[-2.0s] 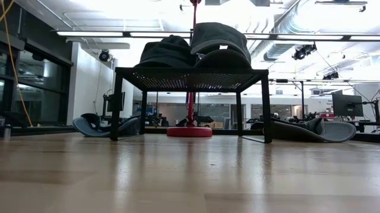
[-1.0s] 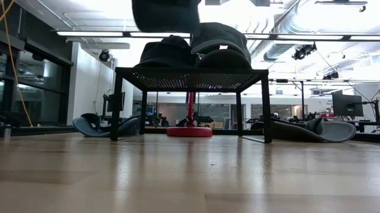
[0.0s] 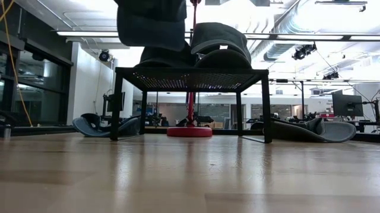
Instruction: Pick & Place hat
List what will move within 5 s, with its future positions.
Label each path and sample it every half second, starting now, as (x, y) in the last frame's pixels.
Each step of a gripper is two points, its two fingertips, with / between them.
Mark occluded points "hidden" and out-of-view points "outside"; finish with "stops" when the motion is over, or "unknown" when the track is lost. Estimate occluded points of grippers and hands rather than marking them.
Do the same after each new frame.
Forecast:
navy baseball cap: (151, 21) (155, 26) (158, 30) (161, 35) (164, 41) (166, 46) stops
robot's left gripper: outside outside outside (162, 11)/(162, 11) (164, 31)/(164, 31) (167, 44)/(167, 44) (167, 48)/(167, 48) (166, 48)/(167, 48) (163, 44)/(169, 42) (147, 28)/(153, 25) (103, 34)/(108, 31)

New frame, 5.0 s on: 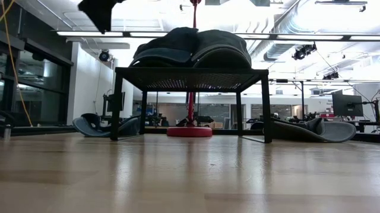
gray baseball cap: (305, 131) (305, 131) (305, 131) (305, 131) (305, 131) (305, 131) (305, 131) (304, 131) (307, 124) (324, 94) (314, 44)
robot's left gripper: (103, 34)/(108, 31) (89, 41)/(97, 37) (100, 39)/(108, 33) (101, 39)/(109, 33) (101, 39)/(109, 33) (100, 39)/(108, 34) (100, 39)/(108, 34) (100, 39)/(108, 34) (100, 39)/(108, 34) (104, 38)/(111, 31) (108, 35)/(114, 28)
robot's right gripper: outside outside (285, 16)/(290, 23) (314, 83)/(325, 87) (309, 123)/(316, 122) (301, 124)/(306, 121) (300, 136)/(306, 131) (304, 140)/(307, 139) (313, 126)/(314, 126) (335, 62)/(335, 62) outside

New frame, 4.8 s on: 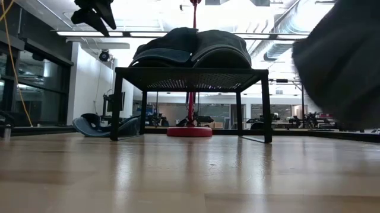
gray baseball cap: (343, 66) (270, 12) hidden hidden hidden hidden hidden hidden hidden hidden hidden
robot's left gripper: (108, 35)/(114, 28) (114, 32)/(119, 24) (132, 12)/outside outside outside outside outside outside outside outside outside

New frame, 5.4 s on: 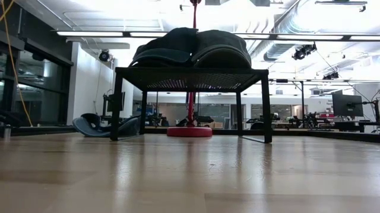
gray baseball cap: hidden hidden hidden hidden hidden hidden (226, 3) (225, 9) (223, 15) (222, 20) (221, 25)
robot's right gripper: outside outside outside outside outside outside outside outside outside outside (218, 3)/(218, 3)

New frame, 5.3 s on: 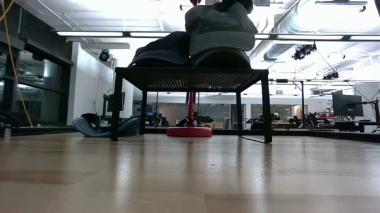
light blue baseball cap: (107, 126) (107, 126) (107, 126) (107, 126) (107, 126) (107, 126) (107, 126) (107, 126) (107, 126) (108, 126) (108, 112)
robot's left gripper: outside outside outside outside outside (93, 38)/(103, 34) (80, 85)/(93, 81) (69, 115)/(83, 110) (69, 127)/(83, 121) (77, 125)/(84, 121) (87, 115)/(88, 114)
robot's right gripper: (219, 13)/(219, 13) (221, 27)/(221, 27) (221, 27)/(222, 28) (220, 17)/(225, 26) outside outside outside outside outside stops

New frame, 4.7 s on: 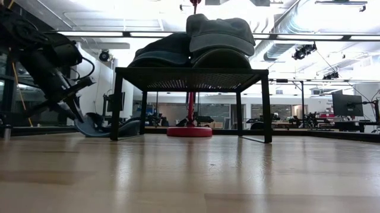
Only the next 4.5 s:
light blue baseball cap: (108, 126) (108, 102) hidden hidden hidden hidden hidden hidden hidden hidden
robot's left gripper: (84, 121)/(85, 121) (87, 100)/(87, 100) (79, 47)/(79, 47) outside outside outside outside outside outside outside

